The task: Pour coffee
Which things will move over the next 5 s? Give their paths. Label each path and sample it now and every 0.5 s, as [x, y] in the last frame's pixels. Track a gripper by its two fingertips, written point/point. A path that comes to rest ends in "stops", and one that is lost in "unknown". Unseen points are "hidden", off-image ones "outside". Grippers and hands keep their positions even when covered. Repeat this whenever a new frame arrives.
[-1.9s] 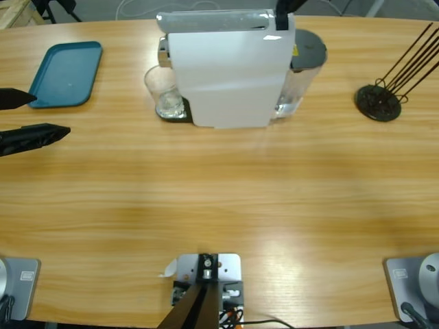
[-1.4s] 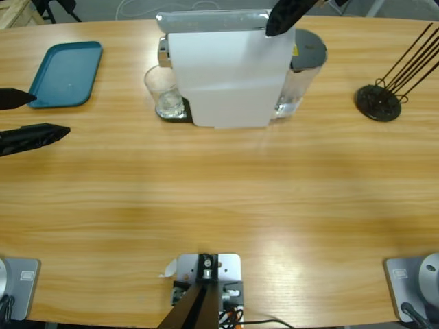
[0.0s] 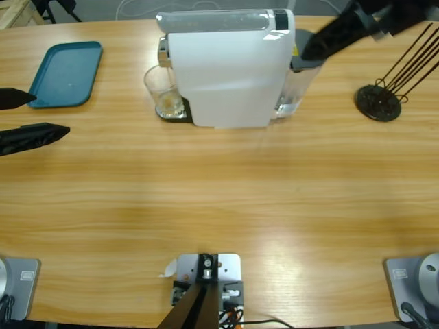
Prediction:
robot's left gripper: [8, 93]/[39, 127] [8, 89]/[39, 119] [25, 105]/[56, 136] [27, 109]/[58, 139] [30, 108]/[60, 138] [31, 108]/[62, 138] [34, 107]/[64, 137] [36, 109]/[66, 139] [42, 111]/[71, 140] [44, 109]/[74, 139] [99, 83]/[130, 109]
robot's right gripper: [327, 49]/[363, 15] [386, 148]/[416, 104] [381, 169]/[410, 123] [379, 168]/[408, 122] [377, 169]/[405, 124] [376, 168]/[405, 123] [376, 167]/[405, 122] [380, 167]/[409, 122] stops

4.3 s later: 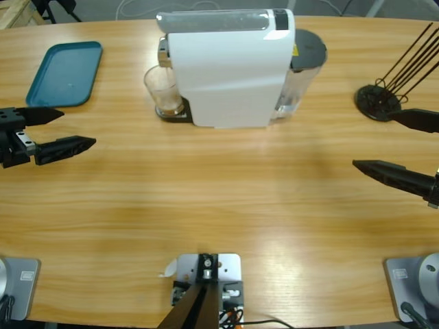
clear glass cup: [164, 91] [164, 91] [164, 91] [164, 91] [164, 91] [164, 91] [159, 89] [128, 86] [62, 63] [42, 60] [50, 69]
robot's left gripper: [42, 111]/[71, 140] [73, 94]/[104, 121] [115, 67]/[146, 93] [138, 70]/[166, 95] [143, 73]/[170, 96] [147, 72]/[166, 89] [152, 74]/[165, 85] [110, 71]/[125, 81] [21, 47]/[39, 48] [16, 54]/[33, 53] [19, 63]/[52, 61]

